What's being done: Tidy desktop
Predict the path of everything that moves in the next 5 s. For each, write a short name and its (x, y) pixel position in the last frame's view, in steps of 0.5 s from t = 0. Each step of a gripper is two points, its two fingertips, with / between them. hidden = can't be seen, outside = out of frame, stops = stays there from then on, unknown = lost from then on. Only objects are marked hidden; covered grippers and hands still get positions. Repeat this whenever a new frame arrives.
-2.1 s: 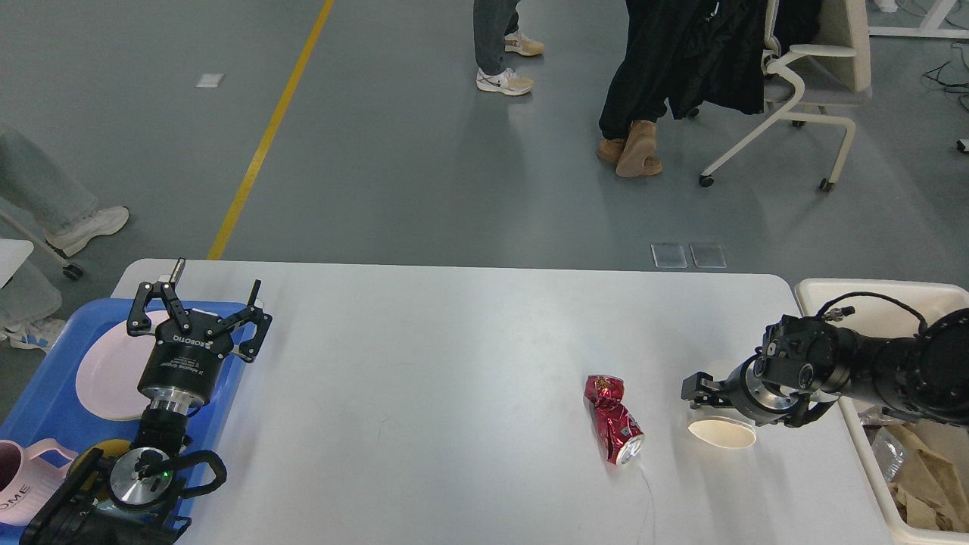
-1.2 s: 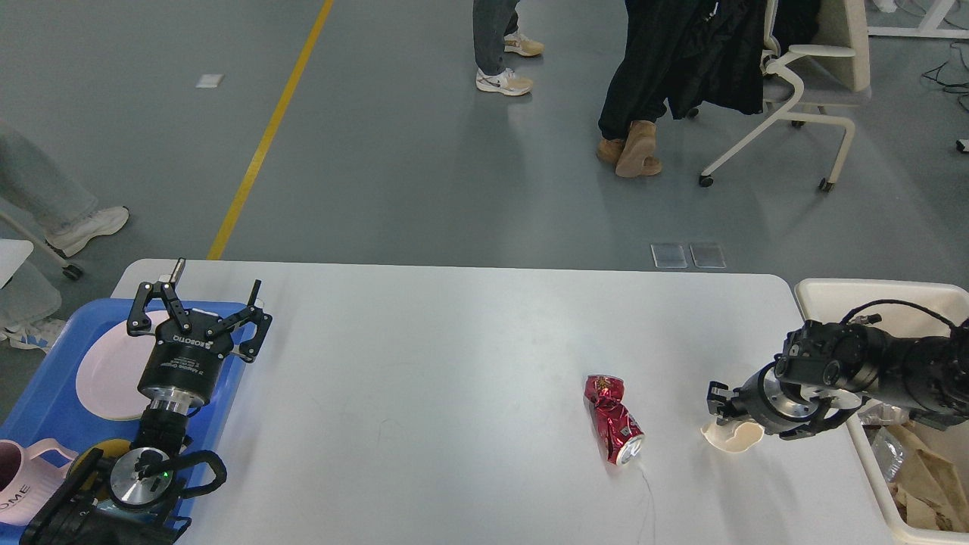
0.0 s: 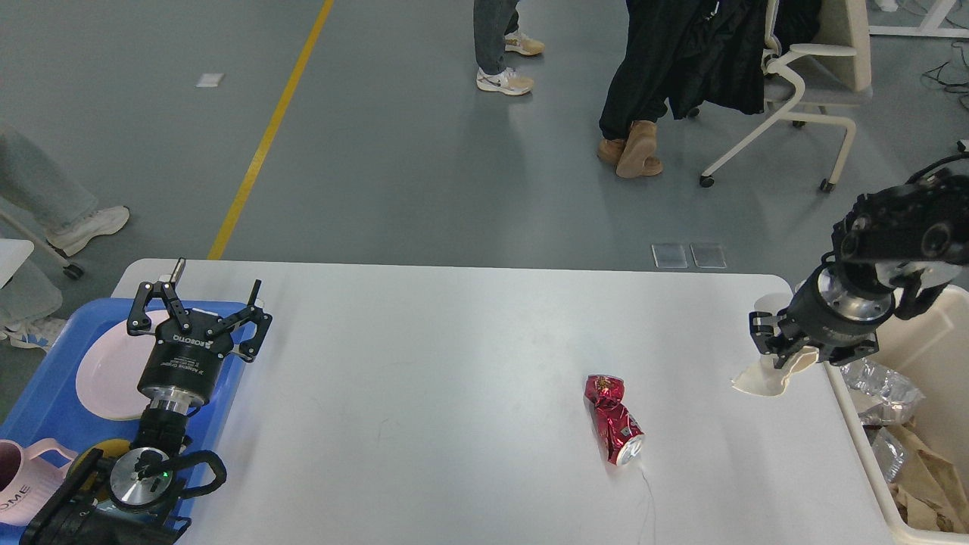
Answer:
white paper cup: (774, 351) (851, 350) (928, 349) hidden (965, 444) (962, 461) (932, 457) (894, 451) (890, 426) stops
robot's right gripper: (773, 363)/(773, 363) (832, 338)/(832, 338) (910, 343)/(910, 343) outside outside (958, 498)/(958, 498) (930, 441)/outside (932, 437)/outside (956, 381)/outside (830, 288)/(922, 277) (752, 352)/(840, 352)

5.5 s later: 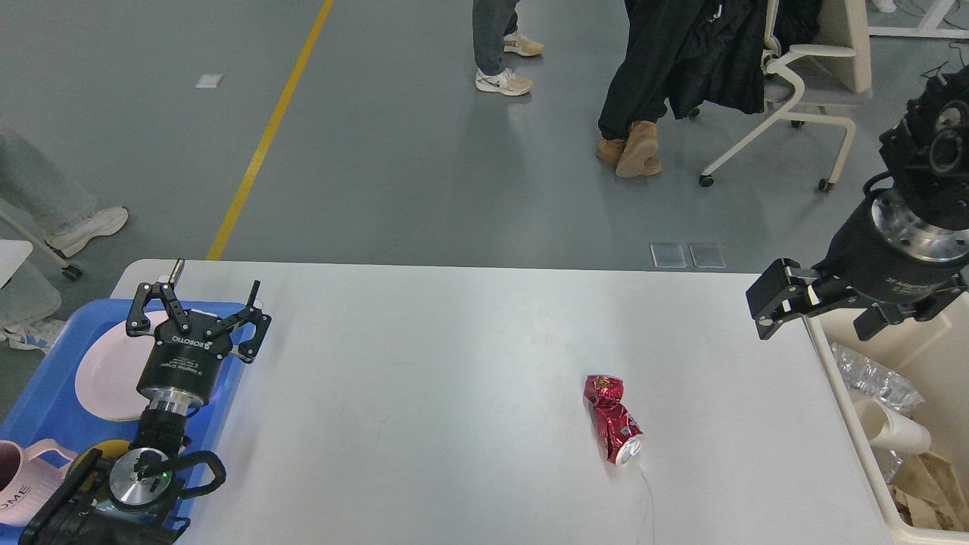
crushed red can: (613, 419) (613, 419) (614, 419) (617, 419) (620, 420) (627, 425) (635, 431) (682, 404) (752, 365) (856, 361) (959, 405)
robot's right gripper: (753, 330)/(841, 329) (652, 350)/(721, 342) (594, 408)/(652, 399) (595, 415)/(652, 411) (605, 415)/(638, 412) (621, 423)/(624, 423) (626, 428)/(626, 428) (668, 384)/(668, 384) (745, 340)/(745, 340) (803, 325)/(803, 325) outside

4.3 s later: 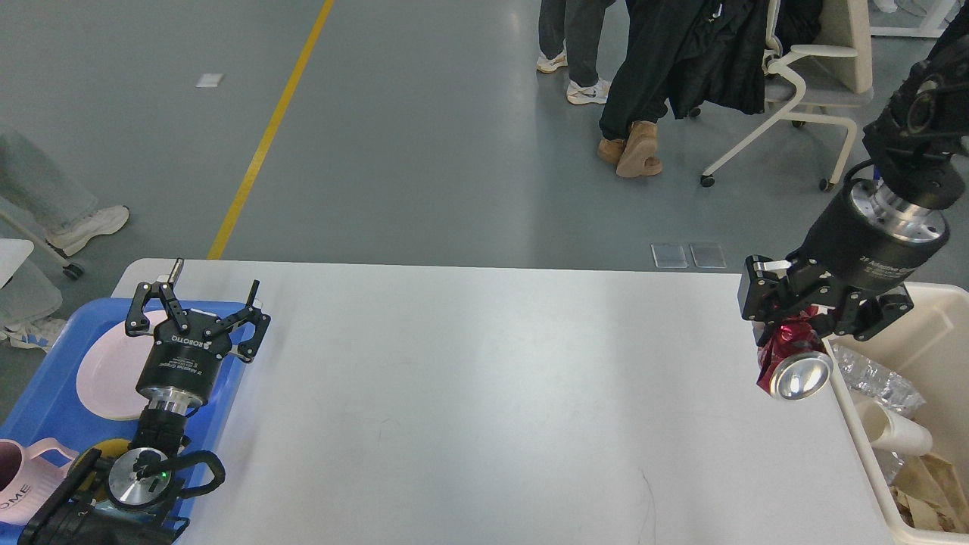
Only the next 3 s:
white paper cup: (893, 427) (892, 425) (893, 427) (893, 427) (892, 426) (915, 444) (931, 457)
crushed red can: (792, 353) (963, 377) (952, 455) (943, 479) (909, 475) (918, 481) (927, 484)
robot's right gripper: (762, 341)/(762, 341) (966, 354)/(966, 354) outside (967, 454)/(967, 454) (946, 434)/outside (945, 359)/outside (876, 211)/(819, 254)

